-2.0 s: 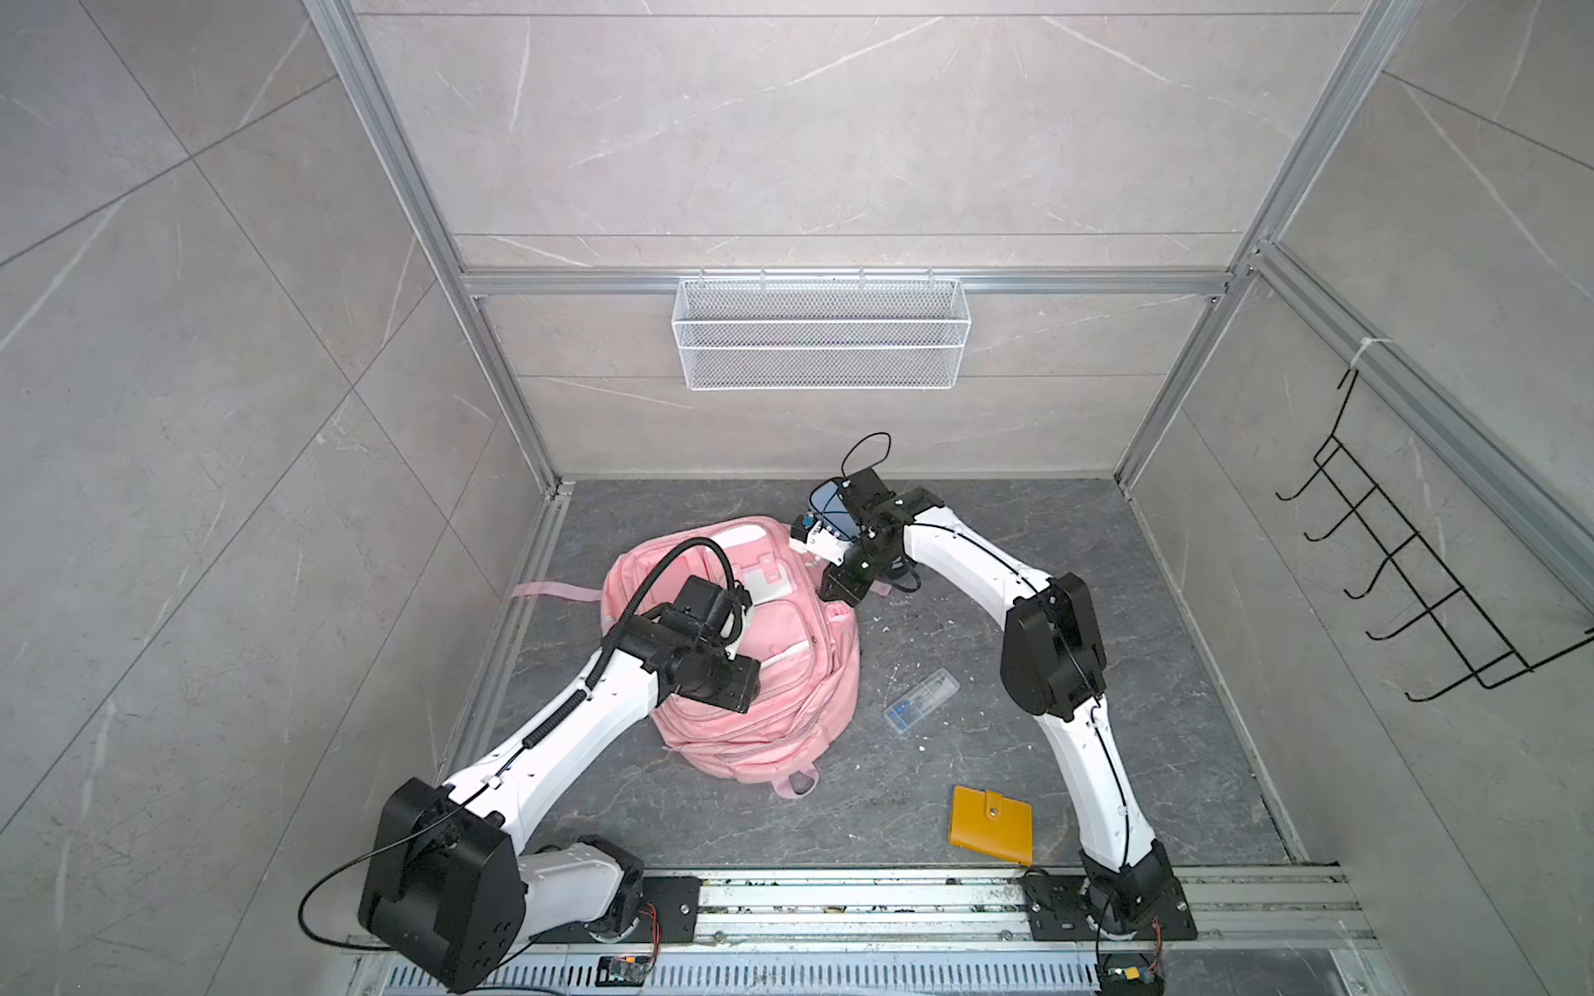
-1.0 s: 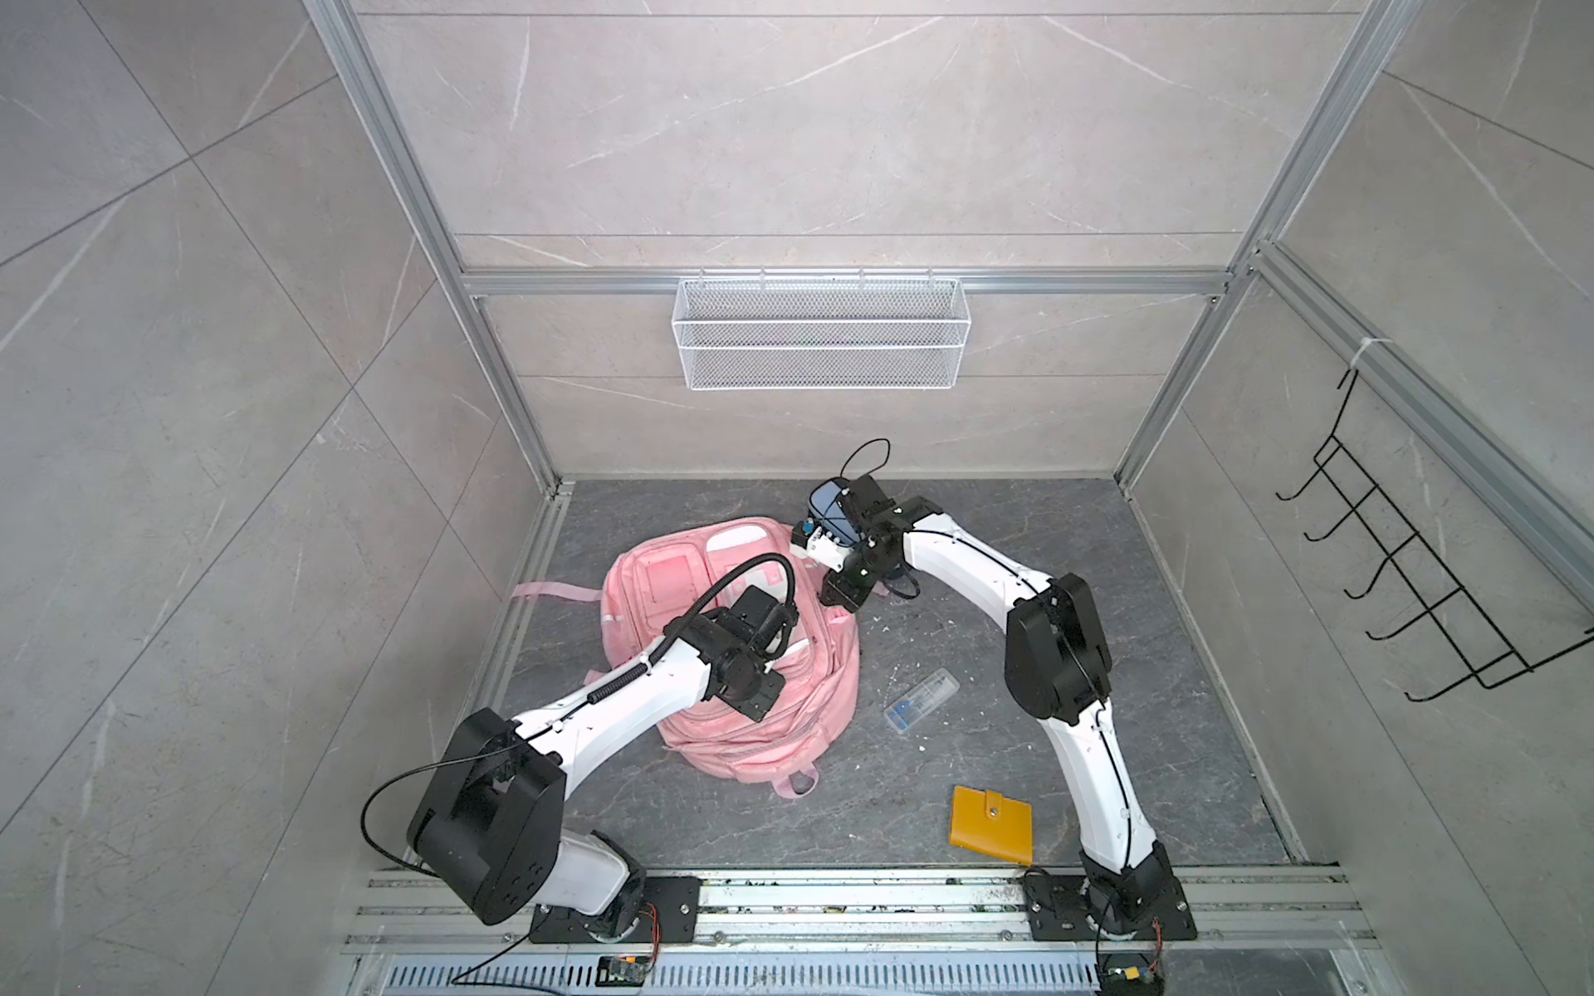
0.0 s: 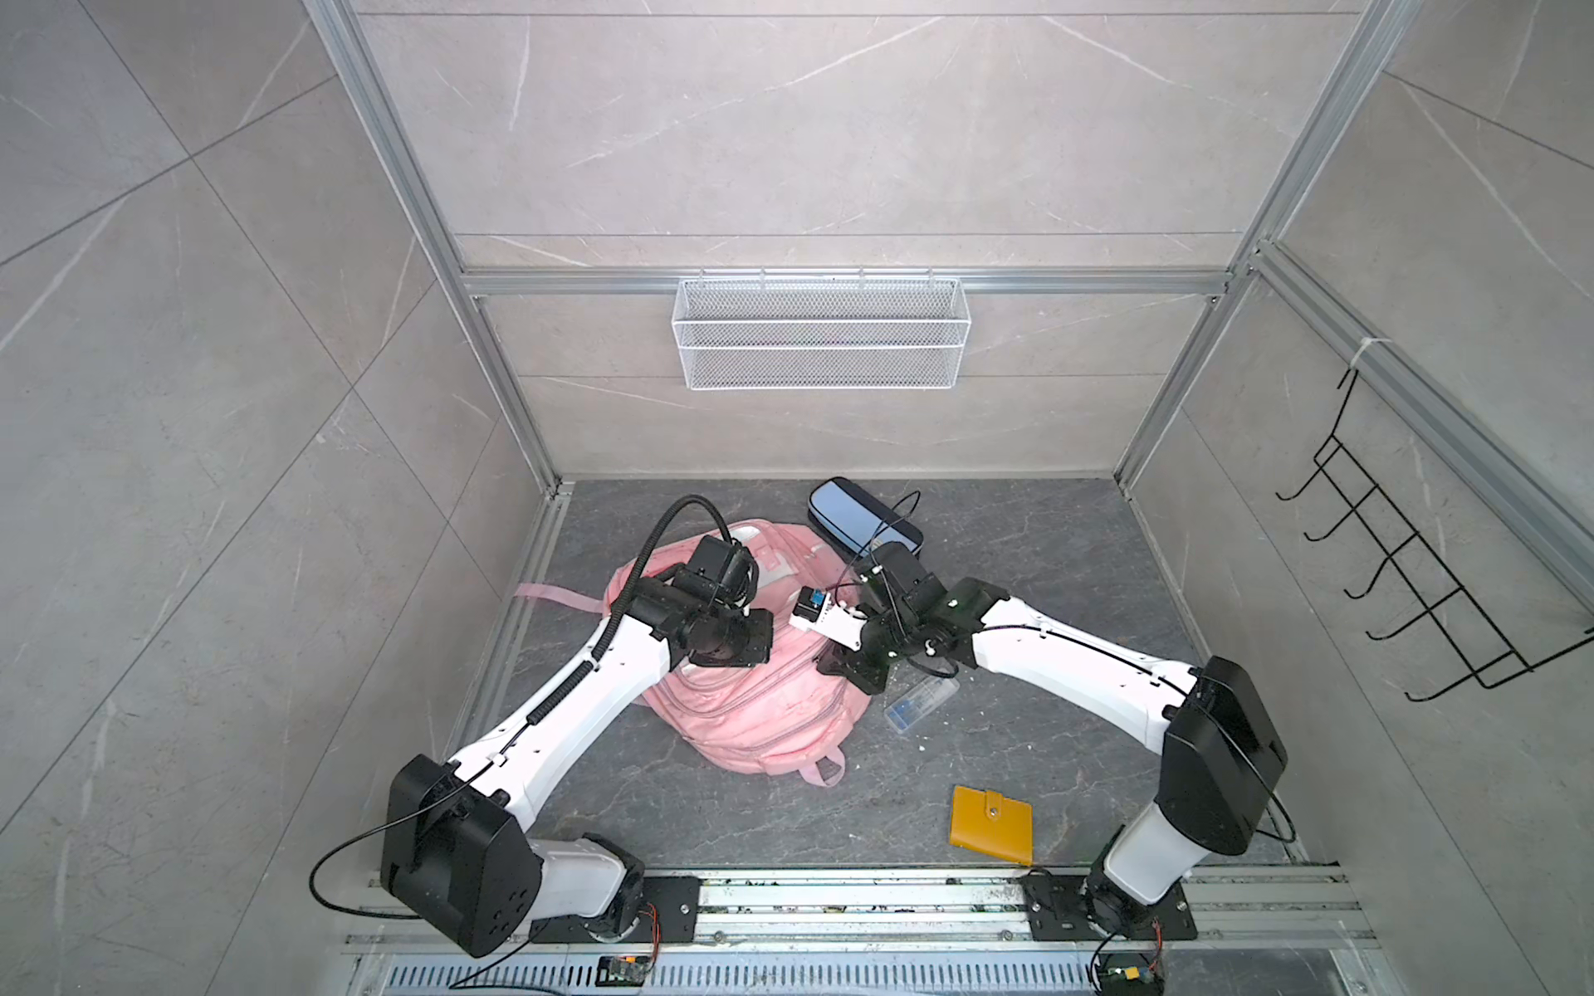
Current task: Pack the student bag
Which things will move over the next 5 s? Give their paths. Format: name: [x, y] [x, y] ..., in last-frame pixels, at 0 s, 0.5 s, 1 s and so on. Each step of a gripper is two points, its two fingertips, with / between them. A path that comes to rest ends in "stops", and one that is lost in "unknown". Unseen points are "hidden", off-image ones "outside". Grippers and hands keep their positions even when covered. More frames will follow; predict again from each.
pink backpack: [742, 647] [726, 668] [714, 683] [713, 684] [716, 680] [721, 667] [723, 651] [727, 645] [724, 641] stops
left gripper: [770, 637]/[765, 657] [767, 637]/[762, 653] [753, 625]/[747, 639] [733, 637]/[725, 651] [725, 666]/[718, 678] [725, 652]/[720, 661] [724, 625]/[719, 633] [722, 618]/[717, 627] [722, 619]/[717, 629] [725, 619]/[720, 629] [736, 617]/[731, 629]
right gripper: [819, 662]/[827, 672] [812, 641]/[819, 650] [813, 631]/[820, 638] [821, 628]/[828, 635] [824, 619]/[832, 627] [832, 632]/[839, 640] [823, 671]/[830, 679] [780, 697]/[787, 705] [763, 704]/[770, 712] stops

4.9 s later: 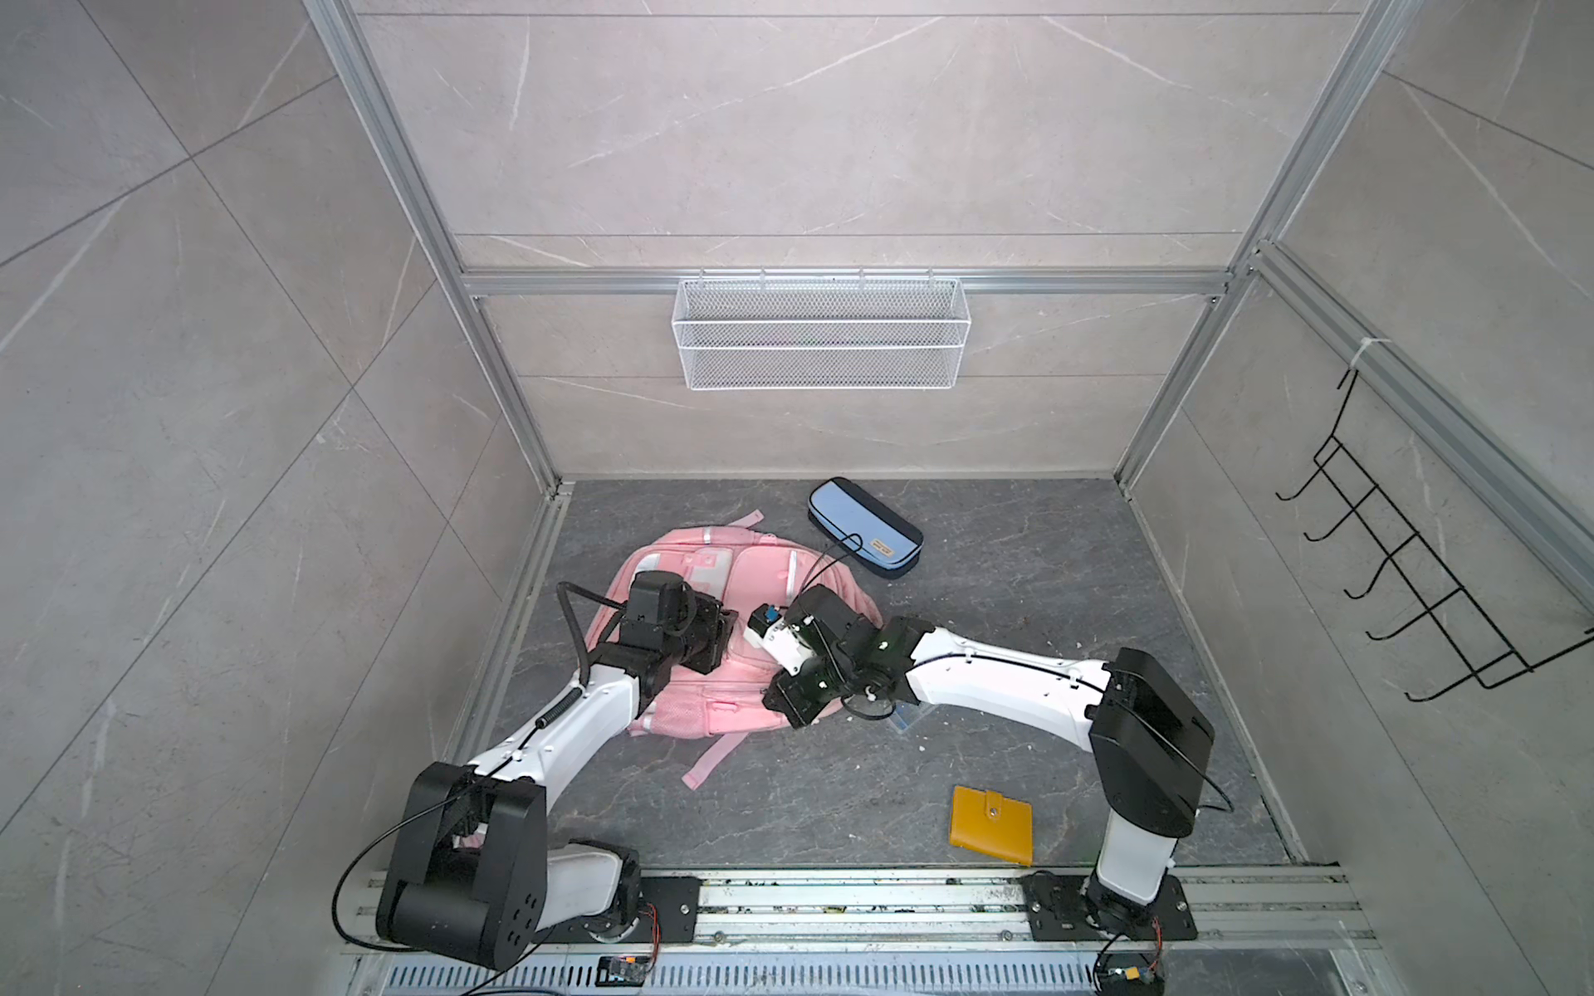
blue pencil case: [864, 525] [864, 525] [864, 525] [864, 525] [864, 525] [866, 531] [882, 549] [933, 604] stops
left gripper: [737, 615]/[732, 627] [732, 622]/[727, 635] [727, 625]/[722, 637] [725, 613]/[720, 622] [735, 610]/[730, 620] [751, 628]/[746, 638] [757, 635]/[752, 645] [755, 630]/[750, 647] [824, 618]/[812, 632] [854, 626]/[839, 639] [853, 638]/[838, 651]
right gripper: [765, 700]/[772, 707] [732, 695]/[740, 702] [717, 695]/[725, 702] [852, 548]/[852, 568] [904, 503]/[907, 518] [908, 523]/[914, 536] [923, 546]/[930, 559] [968, 615]/[971, 630] [963, 578]/[967, 591] [959, 574]/[964, 588] [960, 587]/[965, 602]

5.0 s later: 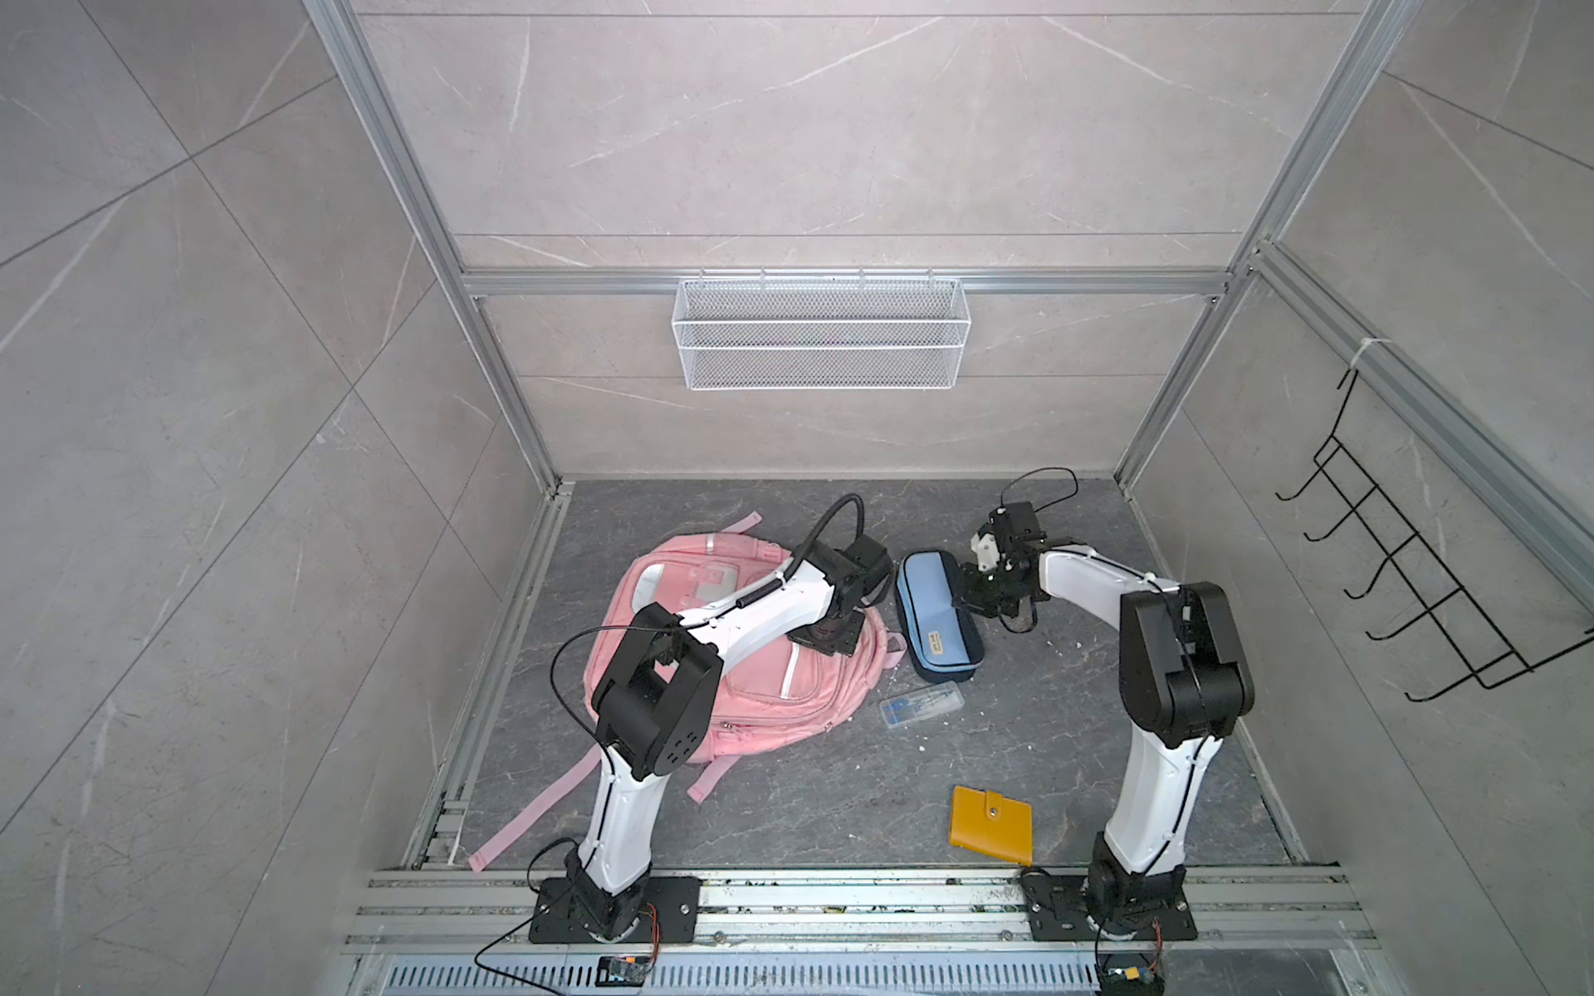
blue pencil case: [939, 615] [949, 603] [864, 624] [798, 635] hidden hidden hidden hidden hidden hidden hidden
left gripper: [854, 640]/[839, 652] [837, 618]/[822, 630] [786, 584]/[781, 597] [789, 566]/[784, 578] [794, 554]/[790, 566] [795, 545]/[790, 558] [778, 545]/[773, 557] [758, 546]/[753, 558] [779, 568]/[774, 578] [784, 592]/[780, 605] [719, 651]/[730, 671]
right gripper: [959, 588]/[964, 603] [976, 578]/[979, 593] [894, 593]/[896, 608] [833, 601]/[836, 616] [810, 597]/[813, 612] [799, 603]/[802, 618] [798, 591]/[801, 608] [811, 574]/[816, 603] [868, 554]/[876, 577] [854, 574]/[861, 596] [799, 634]/[804, 654]

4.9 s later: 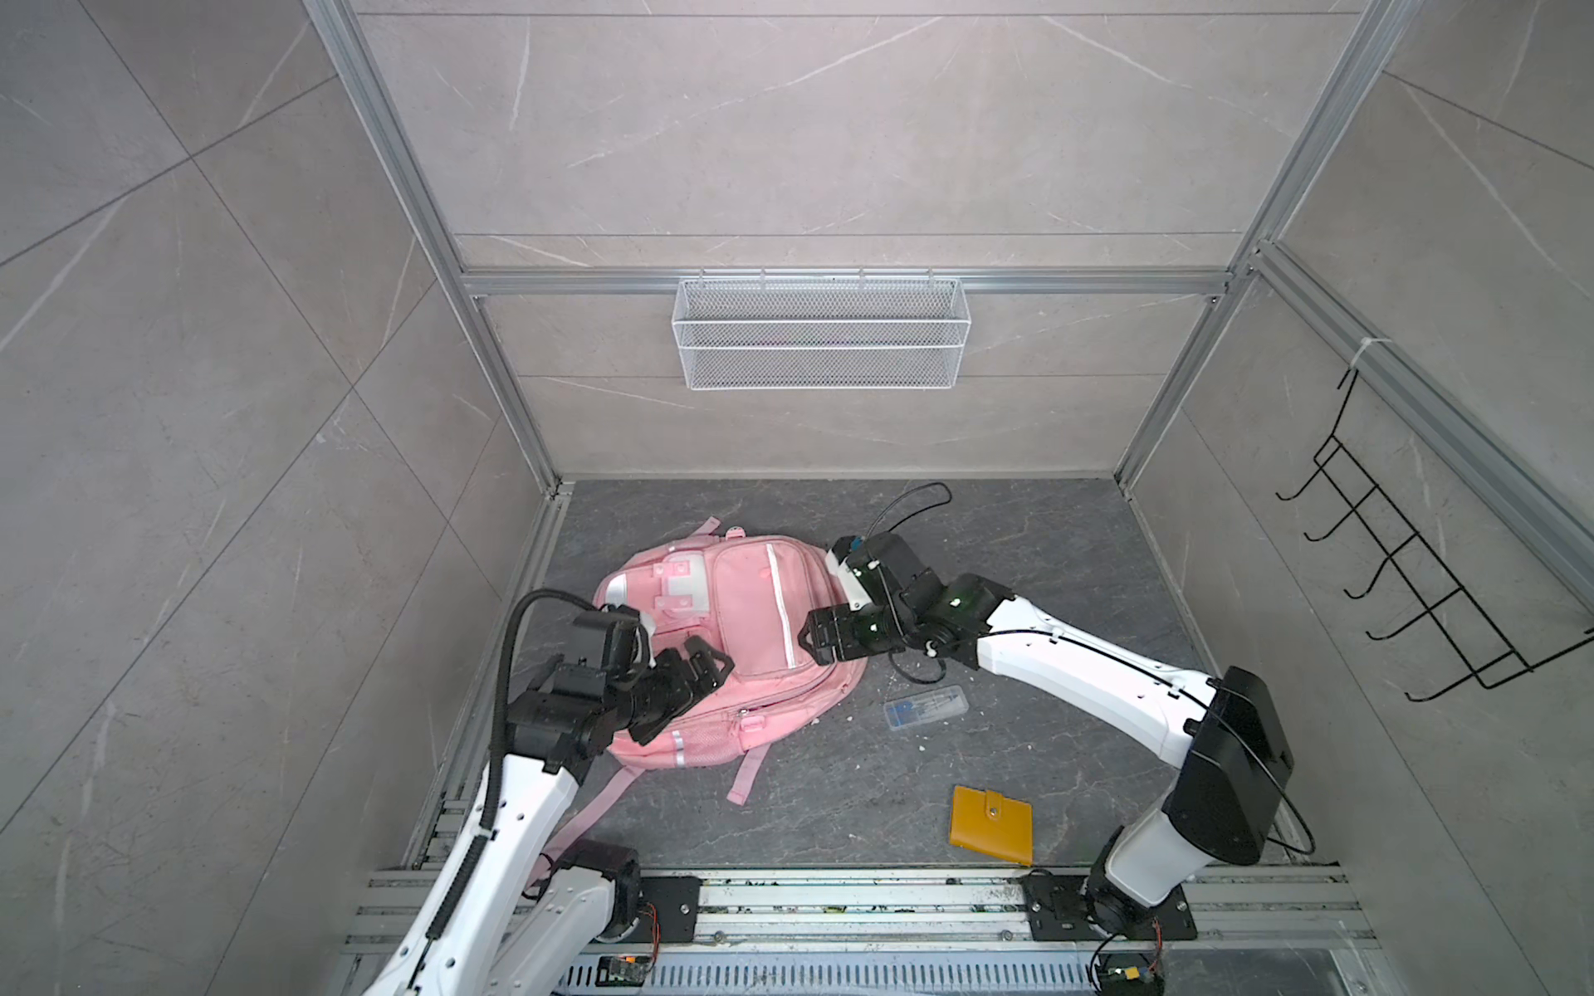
pink backpack: [732, 647] [734, 641] [736, 635] [740, 625] [747, 624] [754, 621] [760, 618] [762, 618] [764, 618] stops
left gripper: [720, 650]/[732, 670] [712, 662]/[718, 680] [703, 674]/[703, 690] [702, 677]/[697, 692] [708, 672]/[703, 685] [714, 666]/[709, 678] [720, 660]/[715, 672] [722, 660]/[717, 672] stops
right gripper: [802, 630]/[807, 650] [777, 661]/[784, 678] [753, 692]/[761, 706] [732, 705]/[742, 712] [738, 695]/[748, 705] [742, 687]/[752, 700] [743, 687]/[753, 700] [751, 689]/[761, 700] [754, 690]/[764, 700] [773, 684]/[783, 696] [792, 685]/[802, 697]

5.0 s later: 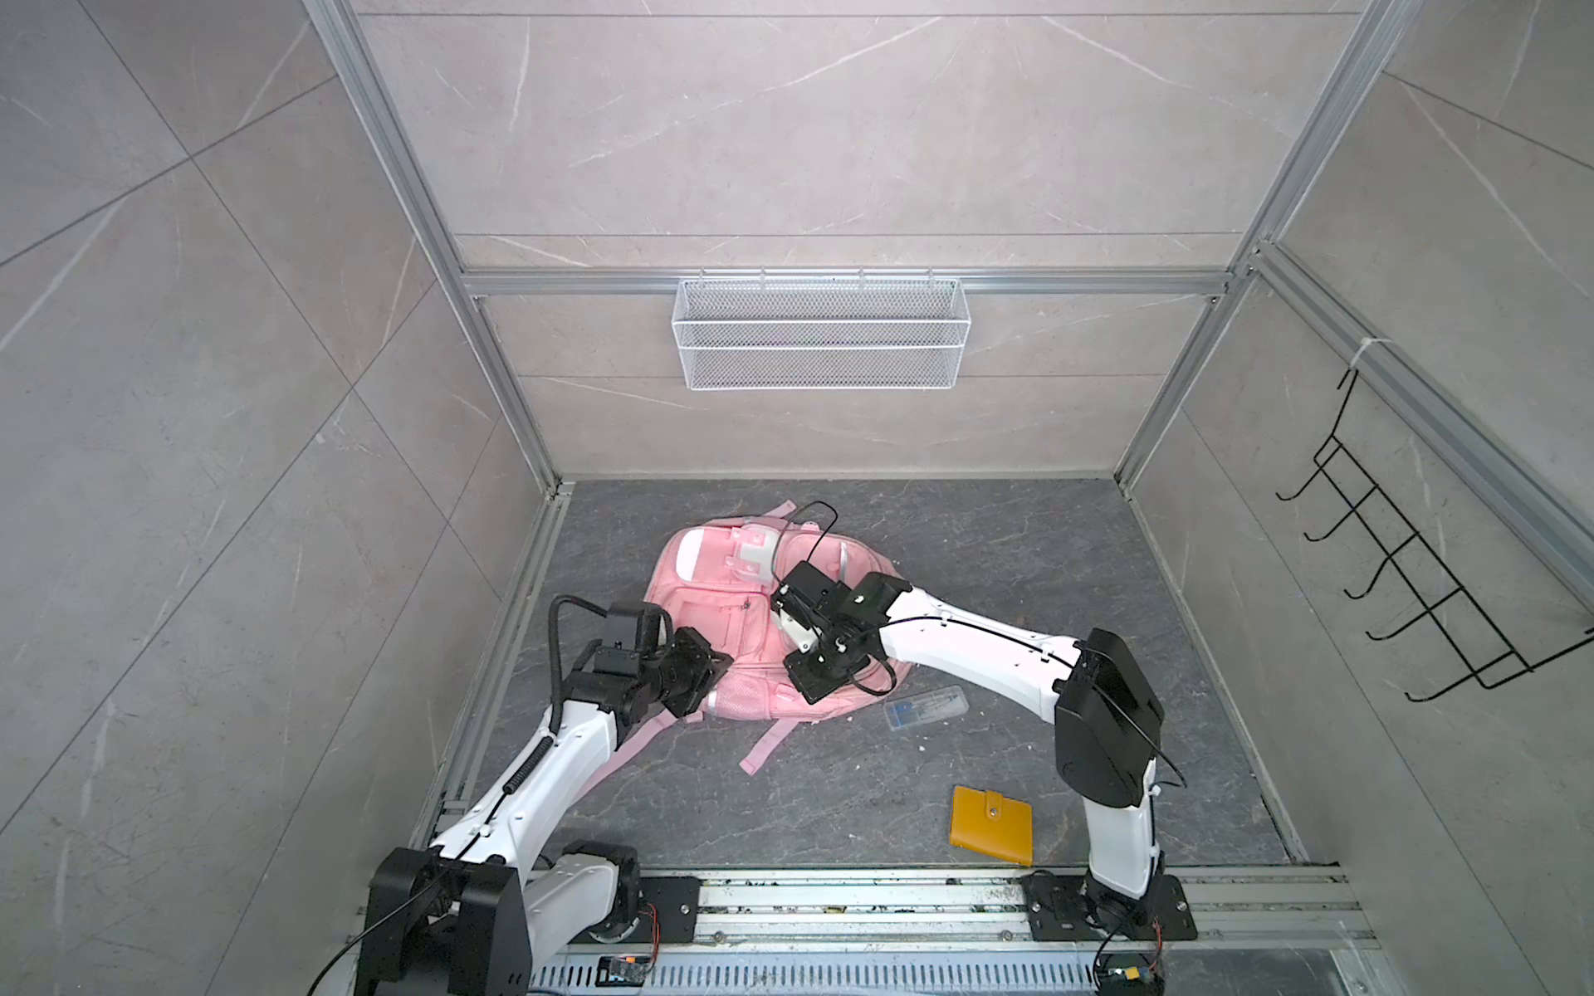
pink backpack: [775, 620] [768, 618] [761, 614] [753, 602] [737, 593] [730, 598] [722, 603] [732, 608] [747, 597] stops
left gripper: [732, 657]/[727, 667] [729, 656]/[724, 666] [717, 651]/[712, 661] [684, 607]/[686, 622] [700, 593]/[712, 613] [730, 662]/[722, 677] [710, 667]/[705, 680] [692, 662]/[687, 672] [692, 629]/[695, 642] [710, 634]/[711, 648] [721, 650]/[717, 663]
right gripper: [792, 685]/[802, 697] [831, 675]/[841, 686] [863, 658]/[873, 668] [859, 647]/[869, 658] [804, 665]/[814, 677] [760, 682]/[770, 695] [800, 672]/[809, 685] [844, 627]/[854, 640] [794, 656]/[804, 668] [763, 673]/[773, 686] [767, 677]/[777, 688]

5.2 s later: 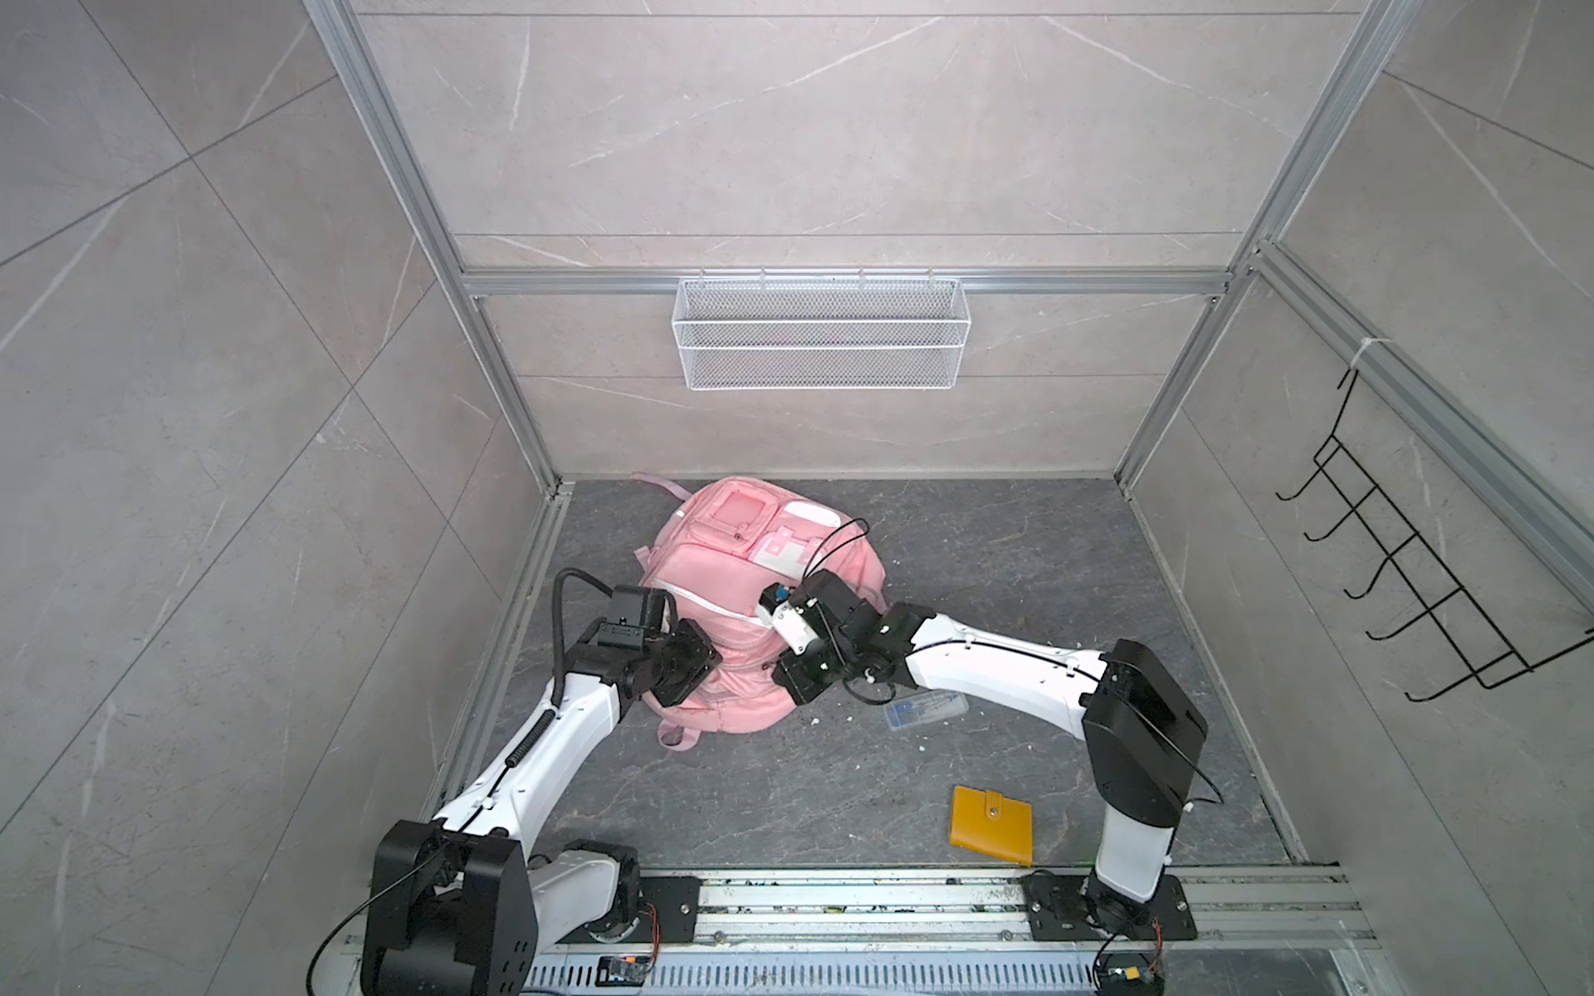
left gripper: [720, 652]/[715, 665] [721, 653]/[716, 665] [722, 654]/[717, 665] [698, 622]/[702, 635] [685, 600]/[694, 615] [689, 612]/[696, 627] [690, 626]/[699, 641] [692, 632]/[702, 647] [686, 615]/[696, 630] stops
right gripper: [775, 677]/[785, 687] [802, 651]/[812, 661] [829, 625]/[838, 635] [812, 617]/[827, 629] [787, 632]/[803, 644] [778, 647]/[791, 655] [775, 656]/[787, 663] [768, 660]/[781, 667] [780, 668]/[792, 676] [787, 672]/[800, 681] [792, 675]/[804, 685]

